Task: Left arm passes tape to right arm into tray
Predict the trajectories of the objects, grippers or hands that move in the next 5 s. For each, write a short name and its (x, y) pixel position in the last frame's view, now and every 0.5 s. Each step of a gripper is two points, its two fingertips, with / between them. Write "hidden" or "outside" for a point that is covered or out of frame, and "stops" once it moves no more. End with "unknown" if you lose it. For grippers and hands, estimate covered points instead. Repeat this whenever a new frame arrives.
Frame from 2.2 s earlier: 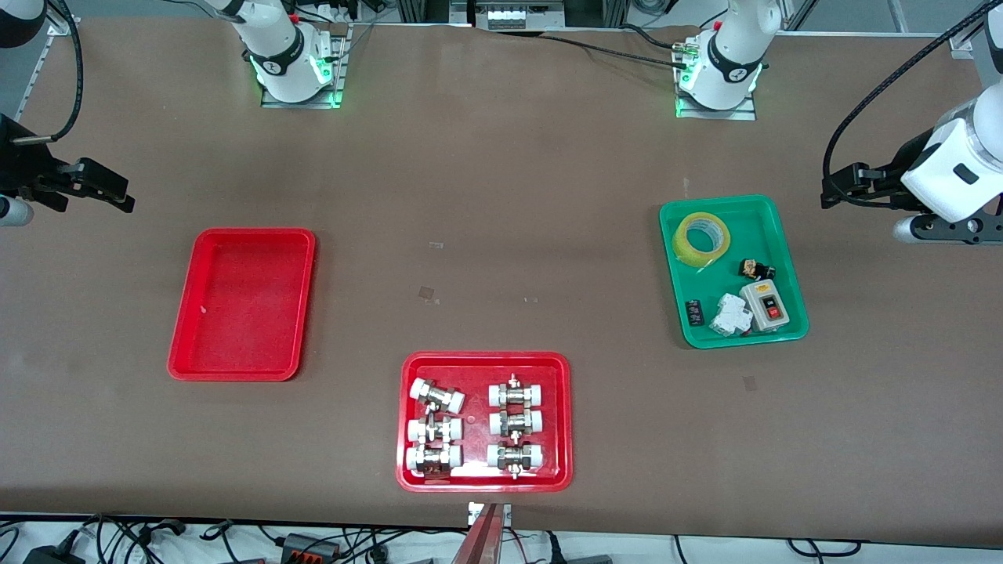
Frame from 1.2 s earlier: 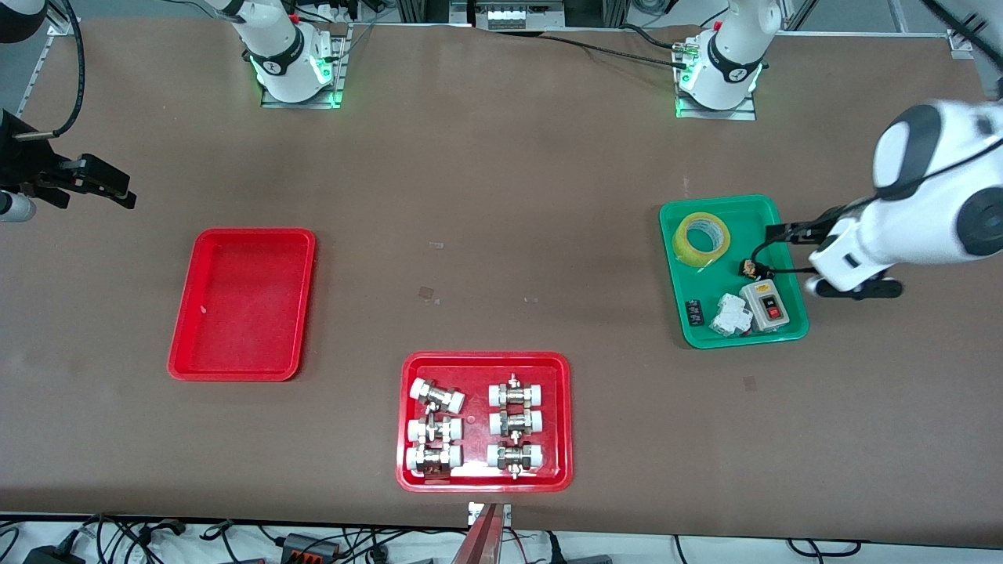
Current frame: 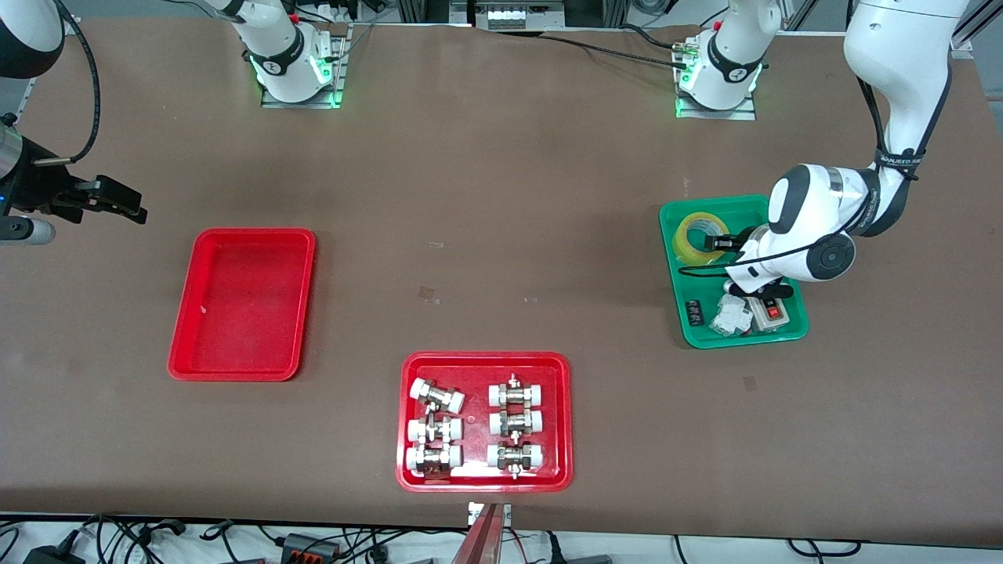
yellow tape roll: (700, 238) (679, 244) (658, 250) (631, 257) (566, 271) (501, 285) (454, 298) stops
robot's left gripper: (708, 241)/(741, 242) (714, 242)/(730, 243) (723, 242)/(733, 243) (649, 255)/(659, 256) (544, 288)/(554, 288) (482, 286)/(490, 285) (468, 288)/(475, 285) stops
robot's right gripper: (82, 218)/(141, 218) (85, 218)/(143, 219) (85, 218)/(144, 218) (110, 225)/(167, 223) (238, 262)/(280, 257) (354, 290)/(389, 276) (399, 309)/(431, 289) (411, 316)/(437, 299) (416, 318)/(441, 302) (420, 319)/(443, 303) (429, 317)/(443, 306)

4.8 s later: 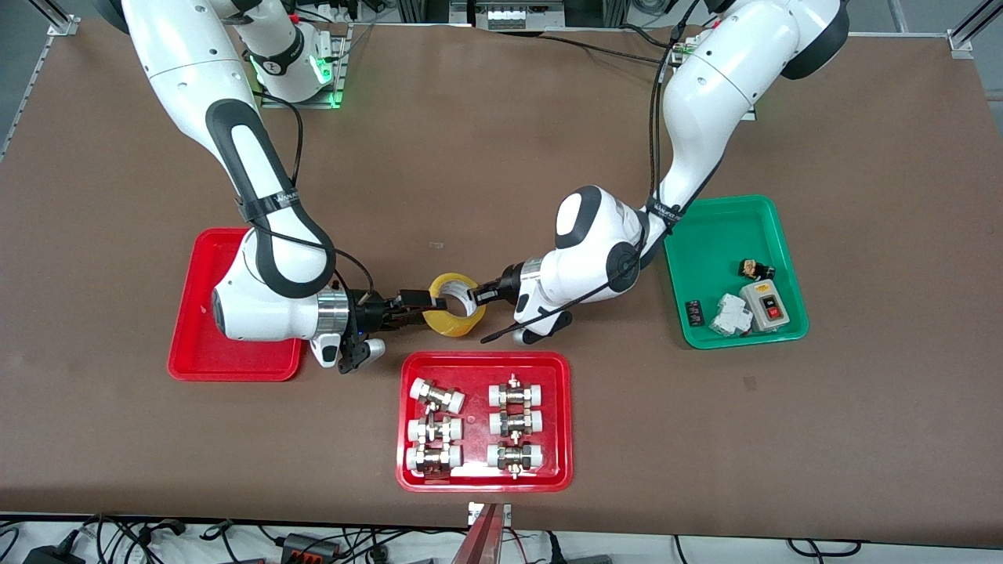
yellow tape roll: (454, 304) (456, 305) (456, 307) (448, 314) (380, 311) (302, 307) (246, 304) (234, 308) (229, 312) stops
robot's left gripper: (467, 294)/(474, 291) (468, 295)/(475, 292) (488, 328)/(511, 319) (668, 303)/(715, 298) (806, 242)/(865, 234) (786, 225)/(847, 220) (819, 229)/(884, 224) (830, 231)/(895, 224) (812, 219)/(874, 214) stops
robot's right gripper: (423, 318)/(444, 304) (430, 316)/(443, 307) (430, 316)/(443, 307) (425, 320)/(438, 311) (314, 332)/(325, 325) (218, 306)/(221, 302) (222, 304)/(228, 299) (209, 308)/(225, 298) (216, 311)/(235, 300) (220, 315)/(236, 301) (201, 327)/(225, 307)

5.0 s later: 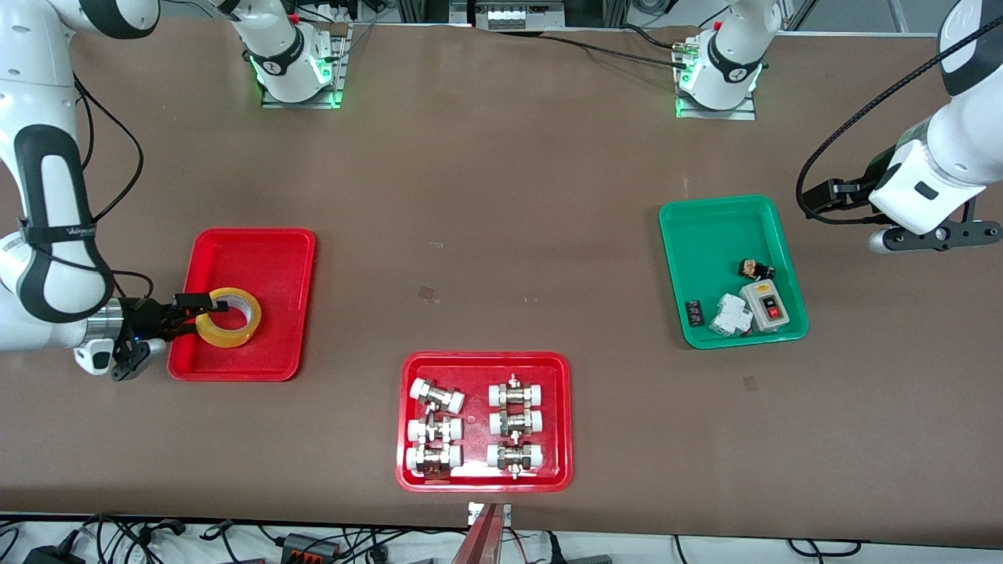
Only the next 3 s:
robot's right gripper: (203, 325)/(226, 306) (191, 342)/(222, 315) (165, 338)/(213, 315) (123, 280)/(179, 276) (43, 259)/(111, 259) (51, 244)/(117, 244) (60, 212)/(125, 212)

